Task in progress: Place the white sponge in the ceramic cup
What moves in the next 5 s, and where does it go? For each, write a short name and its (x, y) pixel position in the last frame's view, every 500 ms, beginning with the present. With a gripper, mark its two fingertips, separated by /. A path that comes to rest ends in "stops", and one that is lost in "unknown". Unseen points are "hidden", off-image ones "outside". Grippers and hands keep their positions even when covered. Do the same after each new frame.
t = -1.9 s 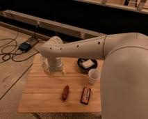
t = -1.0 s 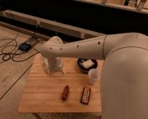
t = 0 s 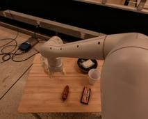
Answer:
robot's right gripper: (52, 78)/(66, 77) (52, 78)/(66, 76) (59, 71)/(72, 70) (68, 62)/(80, 62) (77, 58)/(89, 61) (82, 59)/(93, 63) (83, 59)/(93, 63) (84, 61)/(94, 65) (84, 62)/(94, 66) (85, 62)/(94, 65) (87, 63)/(90, 64)

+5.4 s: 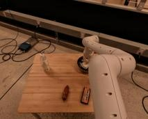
white sponge: (87, 65) (86, 63) (85, 61) (85, 63) (86, 64) (88, 65) (89, 66) (88, 67) (88, 70) (89, 71) (90, 71)
robot's right gripper: (87, 63)/(88, 63) (86, 60)/(87, 61) (85, 58)/(86, 59) (84, 59)/(85, 59) (87, 60)/(88, 61) (89, 62)/(90, 62) (89, 62)/(90, 62) (90, 64)/(91, 64) (89, 66)/(90, 67) (90, 67)/(91, 68) (92, 68)/(93, 68)

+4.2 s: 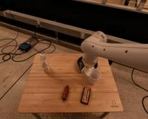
white sponge: (88, 70) (89, 71) (90, 72) (92, 72) (93, 72) (92, 72) (91, 72) (91, 72) (91, 72) (91, 73) (92, 74)
robot's right gripper: (89, 67)/(90, 67) (91, 68)/(92, 68) (92, 68)/(93, 69) (94, 70)/(94, 70) (91, 67)/(98, 73) (89, 65)/(101, 75) (89, 65)/(101, 76) (89, 66)/(102, 77) (89, 68)/(102, 79) (90, 70)/(103, 80) (91, 72)/(105, 82)

